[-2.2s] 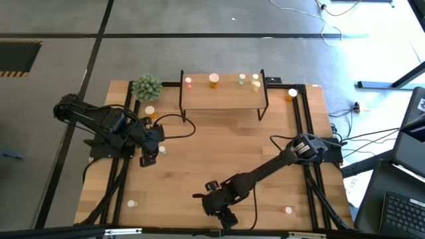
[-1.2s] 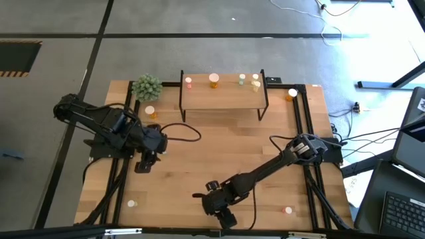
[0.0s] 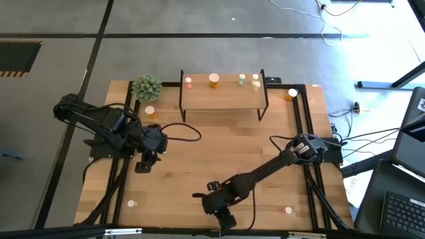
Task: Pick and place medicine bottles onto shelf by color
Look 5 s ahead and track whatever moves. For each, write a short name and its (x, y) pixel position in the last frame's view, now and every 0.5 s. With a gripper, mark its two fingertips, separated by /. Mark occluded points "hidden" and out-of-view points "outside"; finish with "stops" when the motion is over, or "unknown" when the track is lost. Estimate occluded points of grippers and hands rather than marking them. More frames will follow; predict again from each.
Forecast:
robot's left gripper: (163, 154)/(161, 161) (163, 154)/(161, 161) (163, 154)/(161, 161) (163, 154)/(161, 161) (163, 155)/(162, 161) (163, 155)/(162, 161) (163, 154)/(161, 161) (164, 153)/(162, 159) (160, 144)/(159, 150) (161, 133)/(161, 139) (162, 130)/(162, 137)
robot's right gripper: (215, 216)/(212, 208) (213, 214)/(211, 206) (213, 215)/(211, 208) (213, 217)/(210, 209) (212, 215)/(210, 209) (211, 213)/(210, 208) (212, 207)/(210, 202) (209, 196)/(208, 191) (205, 179)/(204, 173) (209, 157)/(210, 151) (211, 133)/(213, 128)

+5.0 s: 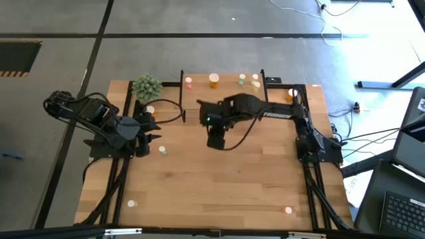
robot's left gripper: (162, 130)/(162, 137) (162, 129)/(163, 136) (164, 120)/(166, 127) stops
robot's right gripper: (211, 133)/(213, 128) (224, 98)/(227, 93) (235, 90)/(239, 86) (235, 93)/(239, 89) (234, 92)/(238, 88) (232, 88)/(236, 85) (235, 88)/(239, 85) stops

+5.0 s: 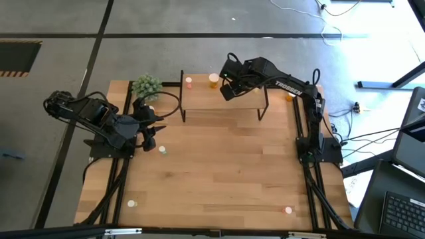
robot's right gripper: (236, 87)/(241, 84) (233, 90)/(238, 87) (234, 94)/(238, 90) (230, 97)/(234, 94) (228, 99)/(233, 95) (228, 98)/(233, 94) (228, 97)/(233, 94) (228, 97)/(233, 93) (227, 94)/(232, 91) (222, 91)/(227, 88) (222, 93)/(227, 90)

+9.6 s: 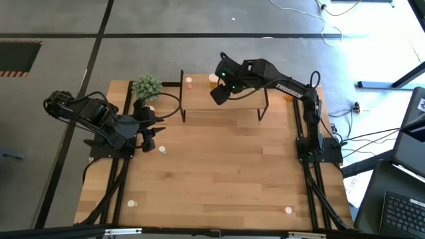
robot's left gripper: (165, 121)/(167, 128) (165, 116)/(167, 122) (164, 107)/(167, 112) (164, 104)/(167, 110) (163, 103)/(167, 108) (162, 100)/(166, 104) stops
robot's right gripper: (220, 91)/(227, 86) (226, 105)/(232, 98) (226, 109)/(228, 100) (221, 98)/(223, 90) (221, 97)/(222, 89) (222, 93)/(224, 85) (222, 95)/(223, 87) (222, 96)/(223, 89) stops

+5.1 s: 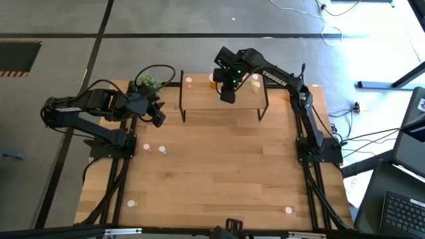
green bottle with white cap: (221, 95) (224, 94) (226, 93) (227, 92) (231, 92) (234, 92) (234, 92) hidden (234, 94) hidden hidden
robot's right gripper: (222, 95)/(223, 91) (227, 95)/(228, 91) (232, 95)/(232, 91) (233, 93)/(234, 89) (238, 90)/(239, 85) (237, 89)/(238, 84) (235, 91)/(236, 84) stops

